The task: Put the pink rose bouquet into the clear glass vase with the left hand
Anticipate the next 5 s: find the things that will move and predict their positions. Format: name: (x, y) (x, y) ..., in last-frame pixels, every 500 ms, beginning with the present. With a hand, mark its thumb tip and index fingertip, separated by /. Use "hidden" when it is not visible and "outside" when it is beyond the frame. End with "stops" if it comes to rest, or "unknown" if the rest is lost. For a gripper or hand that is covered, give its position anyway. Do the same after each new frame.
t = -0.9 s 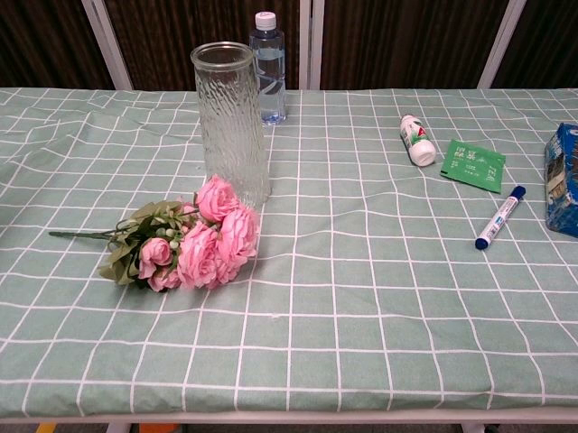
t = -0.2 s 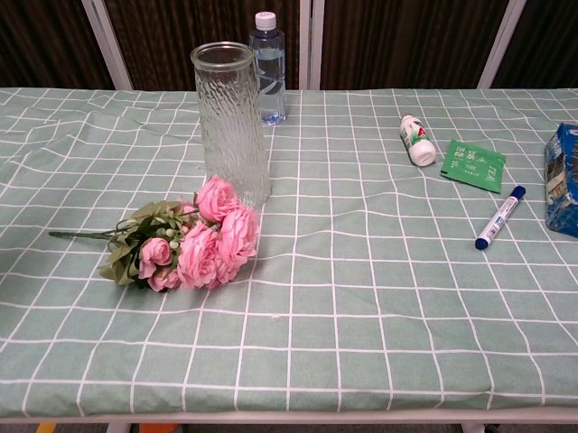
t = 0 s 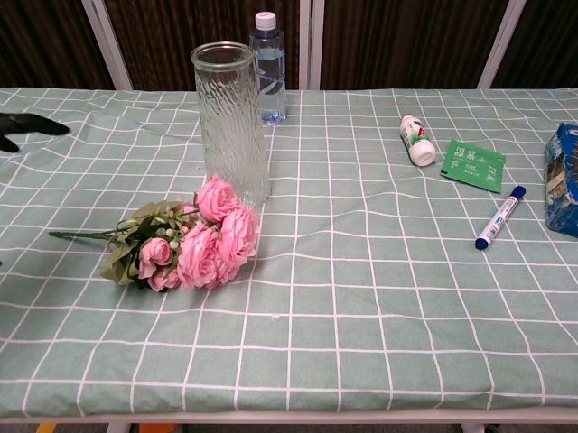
pink rose bouquet: (173, 238) (173, 238) (173, 238) (173, 239) (162, 247) (134, 247) (104, 192) (42, 81) hidden hidden hidden
left robot hand: (1, 263)/(69, 130) (131, 283)/(196, 165) (165, 289)/(222, 180) (169, 285)/(228, 182) (167, 286)/(225, 191) (140, 267)/(193, 190) (107, 206)/(149, 127) outside outside outside outside

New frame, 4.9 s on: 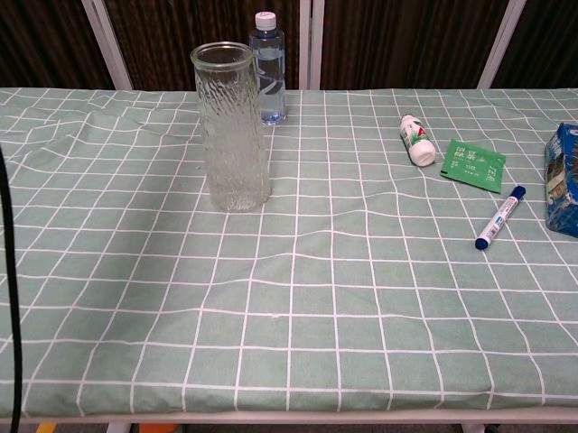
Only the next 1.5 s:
pink rose bouquet: hidden (204, 14) (215, 17) (224, 24)

